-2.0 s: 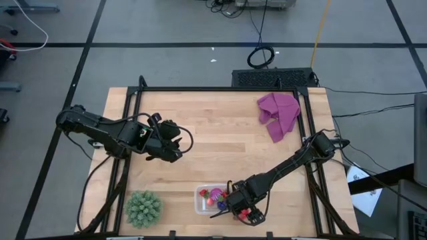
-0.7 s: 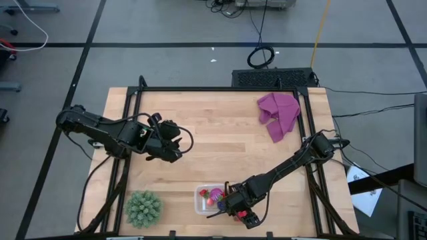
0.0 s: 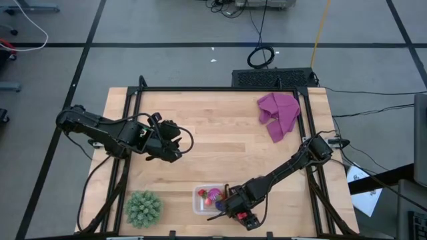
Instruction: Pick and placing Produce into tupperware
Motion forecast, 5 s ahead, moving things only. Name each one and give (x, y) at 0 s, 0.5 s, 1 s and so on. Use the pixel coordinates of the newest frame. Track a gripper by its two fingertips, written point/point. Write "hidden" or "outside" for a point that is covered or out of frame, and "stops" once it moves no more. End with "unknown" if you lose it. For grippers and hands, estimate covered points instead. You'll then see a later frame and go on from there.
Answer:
red toy tomato: (242, 215) (242, 214) (242, 213) (241, 211) (241, 209) (234, 212) (220, 212) (211, 209) (206, 206) stops
robot's right gripper: (243, 221)/(238, 208) (243, 221)/(238, 208) (243, 220)/(238, 209) (243, 218)/(240, 209) (245, 213)/(241, 203) (244, 214)/(240, 204) (220, 219)/(215, 208) (205, 215)/(201, 204) (206, 210)/(203, 200) (208, 210)/(205, 200) (210, 210)/(206, 199)

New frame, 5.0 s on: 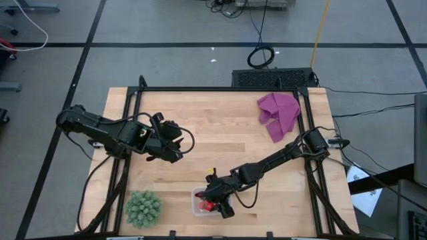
robot's left gripper: (179, 129)/(184, 138) (179, 129)/(184, 138) (179, 129)/(184, 138) (179, 129)/(184, 138) (178, 132)/(183, 141) (162, 145)/(165, 156) (146, 161)/(148, 171) (161, 167)/(164, 176) (157, 141)/(162, 149) (153, 138)/(156, 146) (164, 134)/(169, 139)
robot's right gripper: (210, 210)/(206, 199) (211, 211)/(207, 201) (211, 210)/(206, 199) (206, 212)/(200, 199) (218, 181)/(215, 167) (257, 174)/(257, 158) (291, 203)/(279, 189) (266, 193)/(260, 180) (269, 172)/(261, 158) (293, 163)/(283, 149) (288, 159)/(280, 146)

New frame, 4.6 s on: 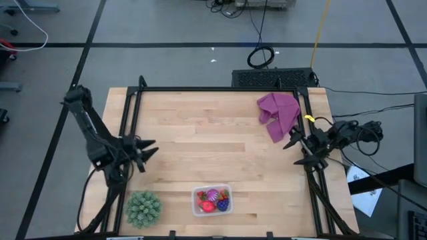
robot's left gripper: (156, 142)/(159, 148) (166, 131)/(171, 136) (173, 125)/(177, 131) (170, 117)/(173, 124) (161, 115)/(164, 122) stops
robot's right gripper: (293, 162)/(284, 149) (288, 160)/(280, 146) (288, 160)/(280, 147) (285, 161)/(278, 147) (283, 155)/(277, 141) (279, 151)/(275, 137) (273, 152)/(270, 138) (268, 156)/(266, 142) stops

